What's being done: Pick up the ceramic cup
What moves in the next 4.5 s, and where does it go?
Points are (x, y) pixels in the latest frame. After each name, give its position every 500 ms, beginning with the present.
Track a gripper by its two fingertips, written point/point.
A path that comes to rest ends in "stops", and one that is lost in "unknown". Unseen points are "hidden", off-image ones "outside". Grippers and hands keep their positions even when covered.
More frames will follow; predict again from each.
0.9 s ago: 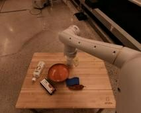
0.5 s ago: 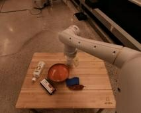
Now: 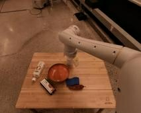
pale ceramic cup: (70, 60) (70, 60) (70, 60) (70, 60) (70, 60) (70, 60) (70, 60) (71, 59) (73, 58) (74, 57)
robot gripper: (76, 66)/(66, 59) (76, 66)/(66, 59) (76, 66)/(66, 59) (76, 66)/(66, 59) (78, 65)/(67, 57) (82, 64)/(71, 55) (84, 64)/(74, 55) (83, 64)/(74, 56) (80, 62)/(73, 56) (77, 60)/(73, 56)

